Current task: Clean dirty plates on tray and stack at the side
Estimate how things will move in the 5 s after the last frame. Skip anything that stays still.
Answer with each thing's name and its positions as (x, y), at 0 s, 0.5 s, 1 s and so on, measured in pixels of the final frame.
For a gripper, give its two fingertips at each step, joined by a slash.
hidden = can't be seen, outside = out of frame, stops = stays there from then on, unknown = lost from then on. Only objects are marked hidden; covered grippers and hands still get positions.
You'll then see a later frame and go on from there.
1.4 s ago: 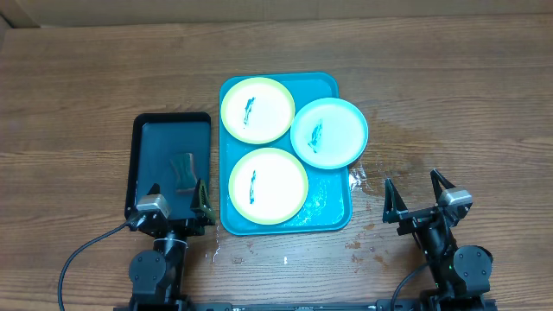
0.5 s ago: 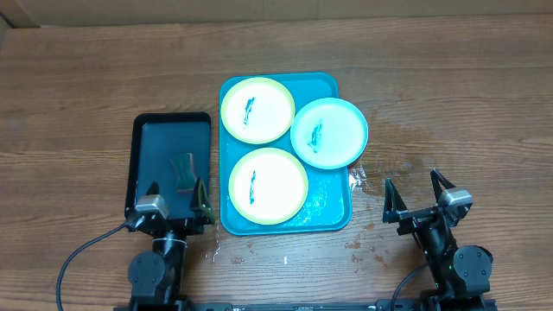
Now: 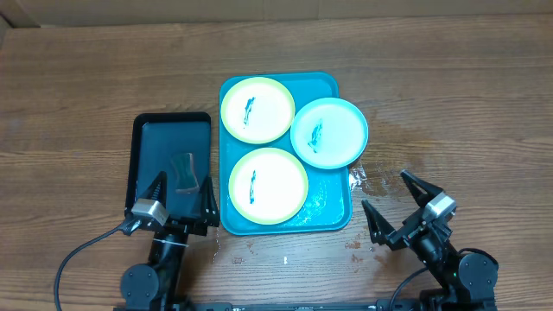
green and pink sponge: (184, 172) (185, 173) (185, 173) (185, 175) (183, 182) (181, 183) (176, 170) (186, 137) (224, 136) (263, 173) (257, 182)
robot's left gripper: (165, 173)/(207, 177) (148, 167)/(199, 166) (169, 168)/(215, 163) (156, 178)/(188, 162) (187, 173)/(187, 173) (172, 162)/(172, 162) (177, 177)/(178, 177) (180, 118)/(181, 118) (229, 124)/(229, 124) (267, 164)/(268, 164) (252, 174)/(253, 174)
robot's right gripper: (364, 200)/(401, 173) (384, 179)/(427, 158) (350, 149)/(383, 151) (298, 198)/(332, 187) (290, 189)/(320, 179) (291, 187)/(317, 179) (309, 176)/(328, 175) (304, 184)/(322, 182) (303, 180)/(312, 179) (311, 182)/(311, 182) (311, 182)/(311, 182)

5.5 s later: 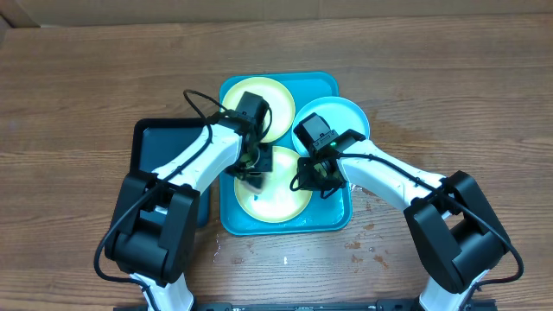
yellow plate: (273, 184) (274, 185) (270, 181) (275, 176) (277, 176) (276, 180) (279, 184) (284, 187) (211, 156) (165, 145) (150, 158)
green and pink sponge: (253, 181) (265, 200) (246, 191) (270, 180) (258, 171) (223, 164) (200, 166) (188, 175) (188, 175) hidden hidden
robot's left gripper: (263, 171)/(263, 171) (265, 195)/(265, 195) (237, 183)/(237, 183) (258, 167)/(258, 167) (268, 179)/(268, 179) (229, 174)/(230, 174) (180, 159)/(183, 158) (157, 173)/(181, 160) (129, 149)/(157, 133) (92, 181)/(152, 163) (92, 181)/(152, 164)
robot's right gripper: (312, 182)/(312, 182) (313, 183)/(313, 183) (310, 183)/(311, 183) (314, 182)/(314, 182) (315, 180)/(316, 180) (315, 184)/(315, 184) (316, 183)/(316, 183) (323, 188)/(323, 188) (233, 130)/(233, 130) (209, 129)/(209, 129) (187, 147)/(187, 147)

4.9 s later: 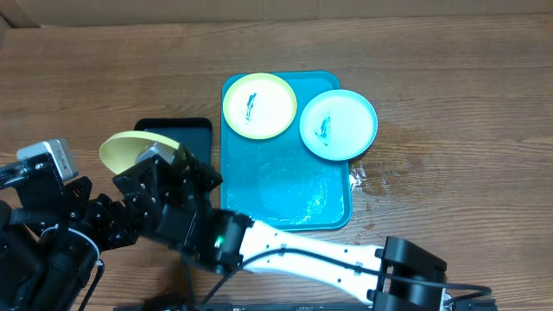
yellow plate: (149, 158) (156, 155) (161, 152) (250, 135) (340, 117) (429, 100) (413, 134) (400, 161) stops
light blue plate: (339, 124) (339, 124) (339, 124) (339, 124) (339, 124) (339, 124) (335, 124) (333, 124) (333, 127) (328, 144) (293, 168)
robot's right gripper: (188, 146)/(188, 146) (190, 148)/(190, 148) (194, 147)/(194, 147) (198, 147)/(198, 147) (299, 107)/(299, 107) (467, 128)/(467, 128) (427, 178)/(434, 185) (377, 110)/(400, 116) (364, 127)/(380, 128) (375, 140)/(375, 140) (327, 169)/(327, 169)

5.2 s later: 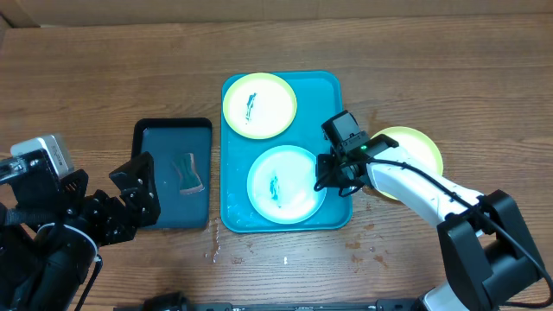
green and pink sponge: (188, 174) (188, 174) (188, 174) (190, 175) (181, 168) (180, 178) (184, 179) (189, 176) (188, 181) (199, 145) (253, 162)
robot's left gripper: (89, 174)/(149, 157) (106, 188)/(163, 172) (153, 188)/(184, 173) (187, 178)/(195, 174) (181, 165)/(181, 164) (178, 179)/(178, 179) (184, 156)/(184, 156) (192, 179)/(192, 179) (189, 183)/(190, 182) (203, 130)/(203, 130) (256, 155)/(256, 155)
robot's right gripper: (324, 177)/(326, 177) (321, 156)/(337, 157) (326, 165)/(348, 166) (326, 166)/(348, 166) (326, 166)/(348, 166) (326, 166)/(348, 166) (326, 168)/(348, 169) (328, 171)/(350, 172) (329, 172)/(352, 173) (321, 168)/(345, 168) (320, 175)/(332, 174)

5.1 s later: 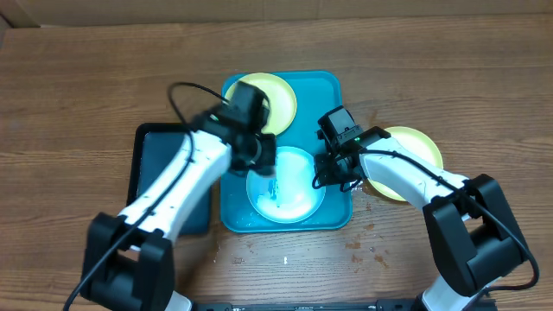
yellow plate: (259, 105) (259, 105) (259, 105) (259, 105) (259, 105) (259, 105) (259, 105) (259, 105) (259, 102) (257, 90) (257, 91)
light blue plate: (286, 184) (288, 184) (287, 183) (285, 186) (284, 186) (283, 180) (288, 181) (287, 182) (286, 176) (290, 162) (286, 163)
green and pink sponge: (264, 165) (280, 179) (266, 175) (270, 187) (268, 193) (262, 175) (294, 179) (278, 193) (265, 175) (295, 172) (272, 172)
robot's left gripper: (267, 161)/(267, 161) (282, 180)/(282, 180) (272, 170)/(272, 170) (308, 193)/(309, 193) (261, 192)/(261, 192) (259, 167)/(259, 167) (304, 182)/(304, 182) (274, 202)/(275, 202) (260, 166)/(260, 166) (297, 169)/(298, 169) (271, 180)/(272, 180)

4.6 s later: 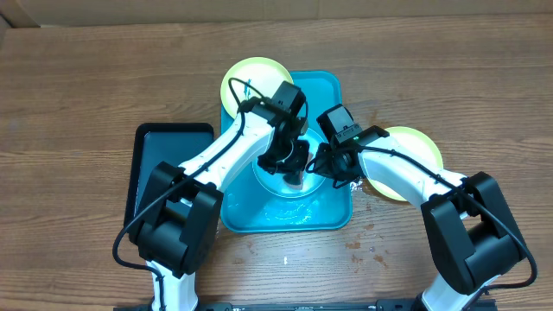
light blue plate: (290, 162) (285, 163) (285, 166) (291, 170) (293, 172) (289, 170) (232, 163) (163, 164) (151, 175) (146, 176) (146, 176)
green and pink sponge: (296, 174) (268, 171) (237, 164) (202, 154) (182, 168) (179, 182) hidden hidden hidden hidden hidden
robot's left gripper: (296, 172)/(296, 172) (262, 178)/(263, 178) (242, 159)/(242, 159) (211, 140)/(211, 140) (173, 169)/(175, 169) (160, 169)/(183, 160) (113, 142)/(166, 122) (111, 175)/(167, 160) stops
robot's right gripper: (328, 169)/(328, 169) (327, 171)/(327, 171) (323, 174)/(324, 174) (331, 176)/(332, 176) (332, 177)/(332, 177) (333, 178)/(333, 178) (270, 131)/(270, 131) (209, 148)/(209, 148) (194, 164)/(194, 164) (186, 165)/(186, 165) (188, 164)/(188, 163)

